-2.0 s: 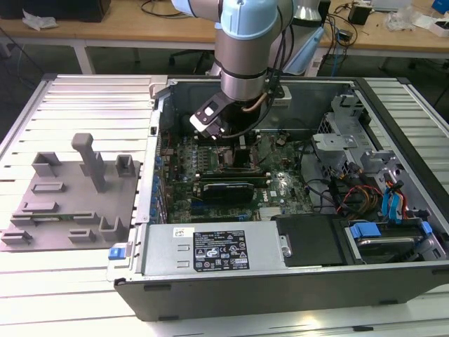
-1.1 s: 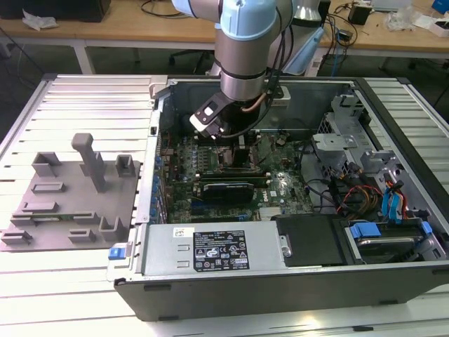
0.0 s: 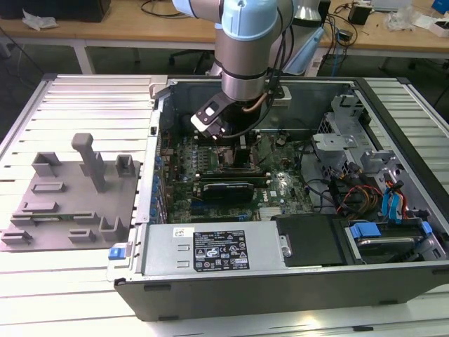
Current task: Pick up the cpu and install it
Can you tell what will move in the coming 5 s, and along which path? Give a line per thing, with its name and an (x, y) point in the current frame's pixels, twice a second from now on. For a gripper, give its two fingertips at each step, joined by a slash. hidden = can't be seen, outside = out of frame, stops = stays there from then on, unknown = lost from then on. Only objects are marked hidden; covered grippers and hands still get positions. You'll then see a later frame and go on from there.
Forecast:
gripper: (237, 167)/(235, 153) (237, 168)/(235, 153) (237, 168)/(235, 153) (237, 169)/(235, 152) (237, 168)/(235, 151) (238, 167)/(235, 150) (238, 167)/(235, 150) (238, 166)/(235, 149) (237, 164)/(235, 151) (236, 158)/(236, 157) (236, 158)/(236, 158)

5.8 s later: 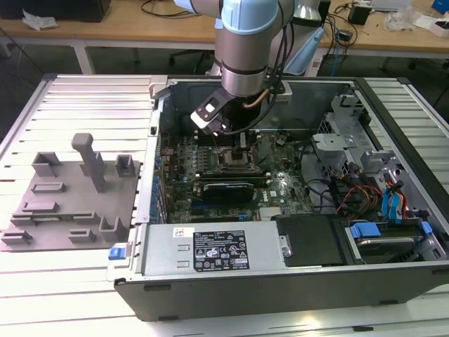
gripper: (236, 158)/(236, 158) (236, 159)/(236, 158) (236, 159)/(236, 158) (236, 159)/(236, 158) (236, 158)/(236, 158) (236, 155)/(236, 155) (237, 151)/(237, 151) (238, 145)/(238, 145) (238, 141)/(238, 140) stops

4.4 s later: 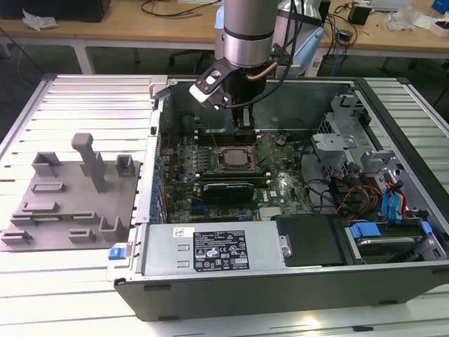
gripper: (239, 141)/(238, 141) (239, 141)/(238, 141) (239, 141)/(238, 141) (239, 138)/(239, 138) (240, 131)/(240, 130) (241, 131)/(241, 130) (245, 130)/(245, 130) (251, 130)/(251, 130) (260, 130)/(260, 130) (270, 130)/(270, 130) (279, 130)/(279, 130)

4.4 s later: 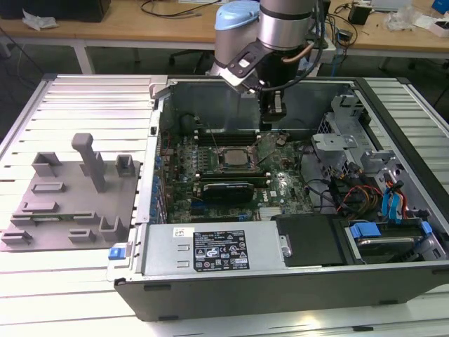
gripper: (267, 130)/(267, 130) (278, 130)/(278, 130) (282, 130)/(282, 130) (283, 132)/(283, 131) (284, 135)/(284, 135) (283, 140)/(283, 140) (281, 145)/(281, 145) (278, 145)/(278, 145) (276, 145)/(276, 145) (272, 145)/(272, 145) (268, 145)/(268, 145)

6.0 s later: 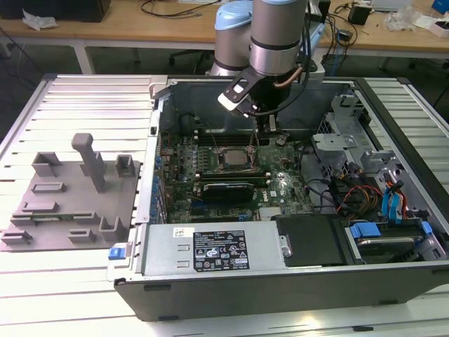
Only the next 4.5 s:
metal CPU socket retention frame: (254, 147) (246, 152) (238, 158) stops
gripper: (262, 145)/(262, 145) (261, 145)/(261, 145) (259, 145)/(259, 145) (255, 145)/(255, 145) (250, 146)/(250, 146) (246, 147)/(246, 147) stops

